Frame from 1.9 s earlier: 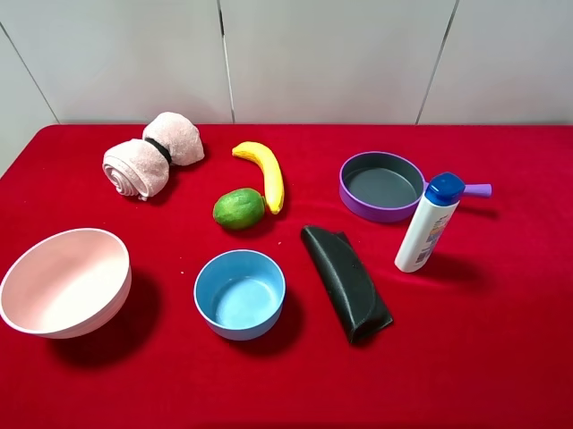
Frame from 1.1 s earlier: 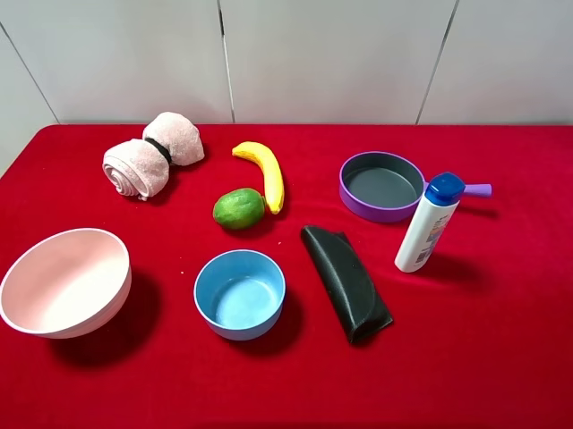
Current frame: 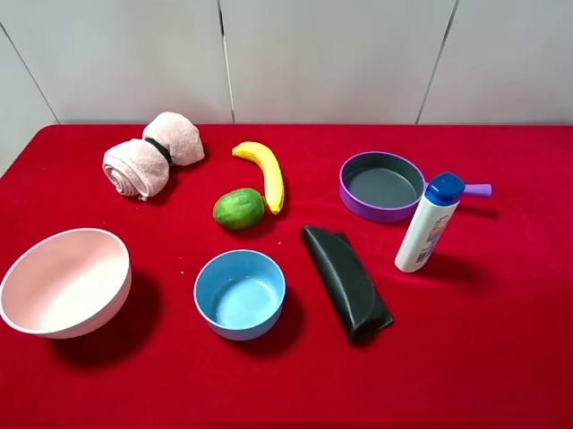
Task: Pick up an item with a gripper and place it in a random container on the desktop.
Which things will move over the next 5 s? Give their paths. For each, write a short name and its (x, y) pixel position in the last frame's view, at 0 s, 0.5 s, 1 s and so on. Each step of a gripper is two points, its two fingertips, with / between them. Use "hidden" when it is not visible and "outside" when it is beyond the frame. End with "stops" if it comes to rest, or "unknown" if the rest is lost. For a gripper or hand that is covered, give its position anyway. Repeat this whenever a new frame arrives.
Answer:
black robot gripper: outside outside outside outside outside (206, 160)/(215, 145) (300, 179)/(315, 165) (371, 216)/(392, 204) (401, 228)/(423, 212) (419, 237)/(442, 218) (423, 242)/(446, 221)

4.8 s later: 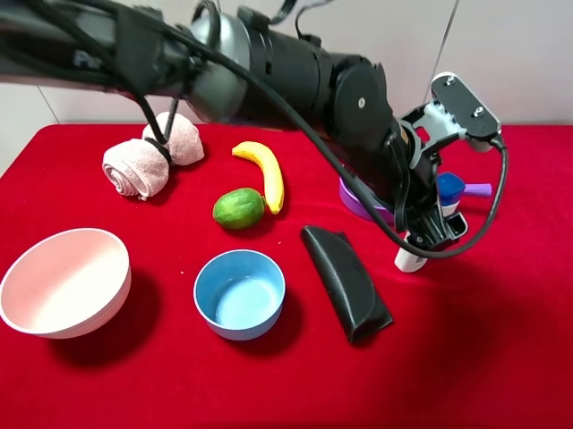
white shampoo bottle with blue cap: (430, 223) (430, 223) (430, 223) (430, 223) (430, 223) (428, 220) (425, 211) (421, 185) (384, 160) (328, 139) (238, 134)
black robot gripper: (420, 242)/(443, 222) (431, 241)/(453, 219) (436, 237)/(451, 218) (438, 233)/(448, 219) (439, 232)/(446, 220) (438, 231)/(446, 218) (437, 221)/(445, 209) (436, 189)/(445, 177) (403, 154)/(412, 142) (343, 123)/(354, 110) (254, 112)/(265, 98)

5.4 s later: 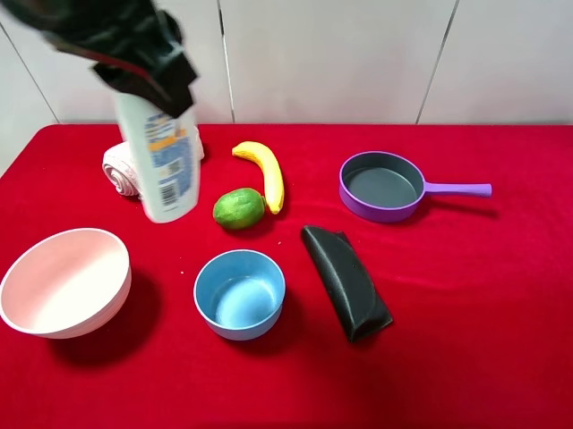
white shampoo bottle with blue cap: (153, 136) (84, 129) (42, 165) (27, 212) (38, 238) (48, 253) (49, 259) (38, 265) (43, 264) (46, 267) (46, 268)
black robot gripper: (172, 111)/(182, 95) (102, 98)/(113, 82) (60, 136)/(71, 121) (43, 191)/(53, 176) (53, 226)/(64, 210) (61, 250)/(73, 234) (57, 261)/(69, 245) (46, 264)/(59, 248) (51, 263)/(63, 247) (54, 267)/(67, 251) (55, 269)/(67, 253)

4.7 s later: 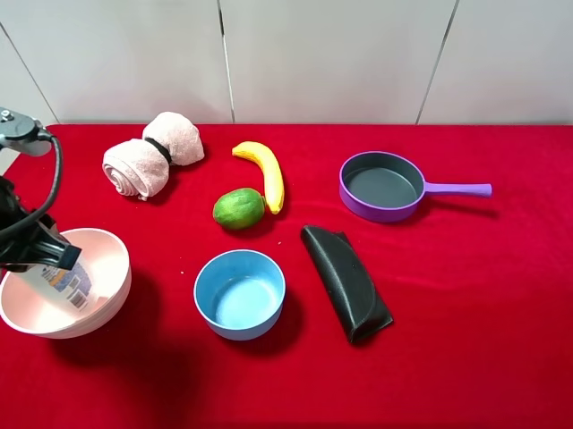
black robot gripper: (54, 270)/(66, 254) (55, 268)/(68, 252) (56, 268)/(68, 252) (56, 268)/(68, 252) (56, 268)/(69, 252) (57, 269)/(76, 248) (60, 271)/(85, 245) (68, 276)/(97, 248) (69, 267)/(98, 240) (44, 227)/(67, 206) (0, 245)/(18, 223)

